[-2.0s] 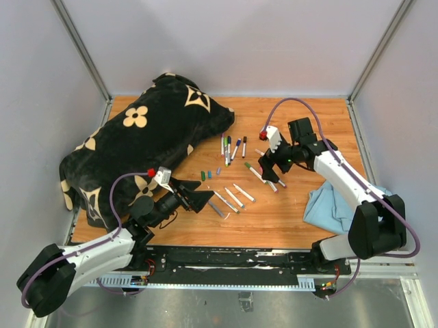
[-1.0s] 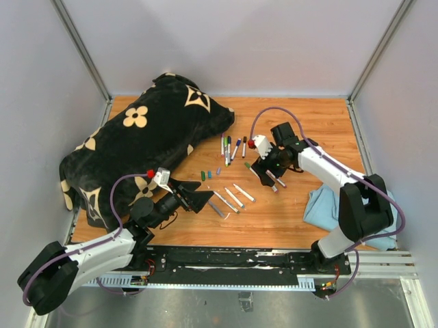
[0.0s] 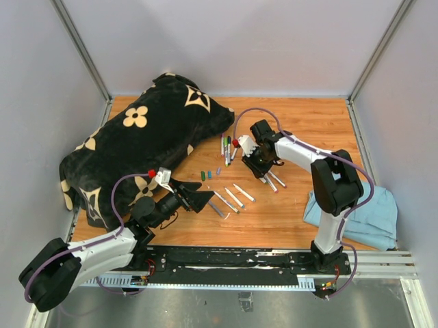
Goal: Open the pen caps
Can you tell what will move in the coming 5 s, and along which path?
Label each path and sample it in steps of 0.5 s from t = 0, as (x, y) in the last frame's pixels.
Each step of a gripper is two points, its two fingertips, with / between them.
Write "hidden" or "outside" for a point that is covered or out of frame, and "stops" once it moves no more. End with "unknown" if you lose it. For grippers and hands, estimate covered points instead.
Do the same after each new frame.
white marker with green end: (257, 174) (255, 176) (254, 180) (255, 181) (255, 181) (254, 182) (252, 177) (247, 171) (244, 174) (240, 177) (240, 179)
green pen cap: hidden hidden (243, 172) (243, 174) (243, 174) (242, 175) (240, 169) (235, 161) hidden hidden hidden
robot's left gripper: (201, 183)/(213, 191) (201, 182)/(213, 190) (200, 182)/(212, 190) (200, 182)/(212, 190) (202, 183)/(213, 191) (205, 186)/(216, 192) (215, 180)/(225, 184) (218, 167)/(229, 170) (223, 166)/(231, 166) (228, 165)/(232, 165) (231, 166)/(232, 166)
robot's right gripper: (256, 177)/(260, 173) (258, 179)/(259, 177) (258, 183)/(259, 181) (258, 185)/(260, 182) (258, 186)/(260, 182) (258, 185)/(259, 184) (256, 181)/(257, 179) (249, 174)/(250, 172) (245, 178)/(246, 176) (242, 181)/(243, 179) (241, 183)/(242, 180)

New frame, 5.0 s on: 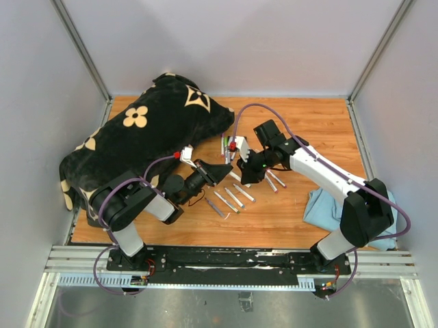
white marker with green end: (240, 179) (245, 183) (238, 175) (247, 181) (252, 184) (253, 186) stops
robot's left gripper: (231, 166)/(232, 166) (237, 170)/(238, 170) (218, 147)/(219, 148) (196, 131)/(197, 131) (195, 163)/(196, 163) (198, 169)/(199, 168) (201, 171)/(202, 171) (209, 178)/(210, 178) (218, 179)/(219, 179) (224, 180)/(226, 179) (226, 181)/(227, 180)
robot's right gripper: (241, 183)/(242, 180) (238, 187)/(239, 183) (232, 181)/(233, 179) (241, 186)/(242, 185) (250, 185)/(251, 183) (250, 188)/(253, 185) (250, 187)/(254, 182) (249, 178)/(254, 170) (252, 172)/(257, 164) stops

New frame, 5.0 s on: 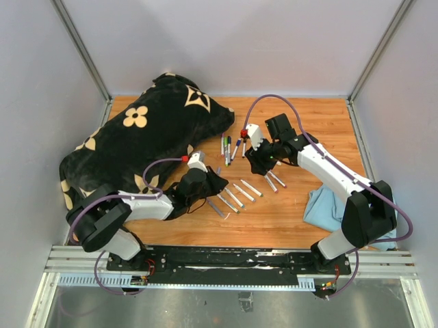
robot's left gripper: (225, 181)/(227, 180) (229, 179)/(231, 178) (232, 175)/(234, 174) (230, 170)/(232, 169) (226, 170)/(230, 169) (225, 170)/(231, 169) (221, 159)/(232, 157) (213, 134)/(236, 128) (211, 125)/(231, 116) (215, 126)/(236, 119) (200, 143)/(225, 148)
robot's right gripper: (253, 171)/(258, 163) (257, 169)/(263, 160) (257, 168)/(263, 160) (259, 167)/(265, 159) (259, 166)/(265, 159) (260, 166)/(266, 158) (260, 164)/(267, 156) (263, 163)/(270, 156) (271, 160)/(278, 152) (271, 160)/(279, 152) (276, 161)/(284, 153)

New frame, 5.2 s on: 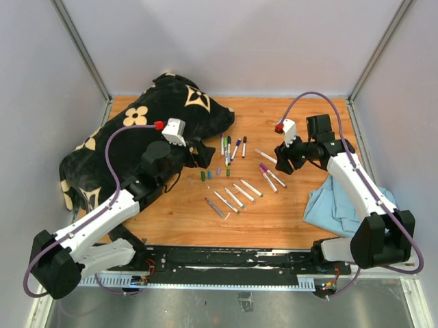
robot's left gripper: (193, 143)/(215, 148) (193, 150)/(213, 155) (193, 149)/(213, 154) (193, 149)/(213, 155) (192, 149)/(213, 154) (192, 149)/(213, 154) (192, 149)/(213, 155) (192, 149)/(213, 154) (192, 149)/(213, 154) (192, 149)/(213, 154) (198, 152)/(217, 158)
robot's right gripper: (277, 167)/(285, 158) (275, 172)/(283, 163) (276, 176)/(284, 167) (277, 178)/(285, 169) (276, 181)/(284, 174) (270, 184)/(275, 179) (269, 185)/(272, 182) stops

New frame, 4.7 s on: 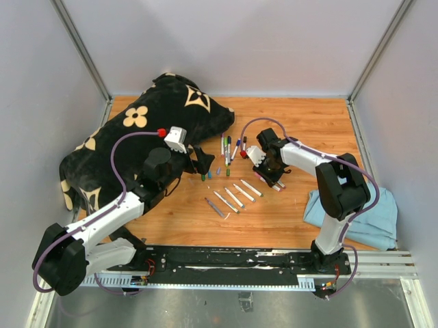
white marker with pink end: (270, 183) (268, 181) (267, 179) (266, 178) (266, 178) (265, 177) (264, 177) (263, 176) stops
pink pen cap: (257, 174) (256, 172) (255, 170) (255, 169) (255, 169) (254, 168) (254, 167) (253, 167) (252, 167) stops
robot's left gripper: (193, 150)/(214, 155) (203, 161)/(218, 167) (204, 169)/(215, 175) (206, 170)/(215, 175) (206, 170)/(216, 175) (207, 173)/(217, 175) (209, 173)/(219, 174) (209, 173)/(219, 174) (211, 170)/(220, 171) (217, 169)/(225, 169) (224, 165)/(231, 162)
robot's right gripper: (270, 185)/(271, 184) (268, 183)/(270, 181) (268, 181)/(269, 180) (267, 180)/(268, 178) (267, 179)/(268, 177) (265, 179)/(266, 177) (264, 178)/(266, 177) (264, 178)/(265, 176) stops

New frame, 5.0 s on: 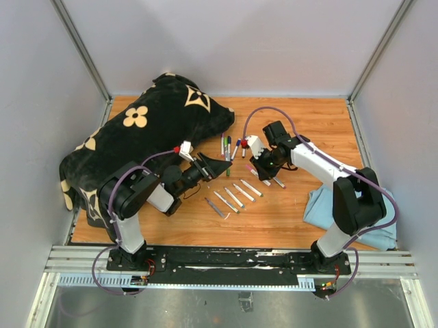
white marker with pink end: (260, 177) (258, 176) (256, 176) (256, 177) (257, 180) (250, 179) (253, 184) (260, 180) (263, 180) stops
robot's left gripper: (225, 165)/(231, 162) (236, 165)/(242, 161) (244, 164)/(248, 161) (248, 164)/(248, 163) (249, 165)/(249, 165) (236, 162)/(236, 161) (207, 148)/(208, 147) (195, 167)/(196, 167) (197, 178)/(198, 178) stops
robot's right gripper: (260, 179)/(262, 177) (258, 178)/(259, 176) (256, 178)/(257, 176) (255, 179)/(256, 177) (250, 183)/(253, 177) (244, 181)/(244, 179) (248, 187)/(248, 186) (257, 182)/(258, 180) (260, 182)/(260, 180) stops

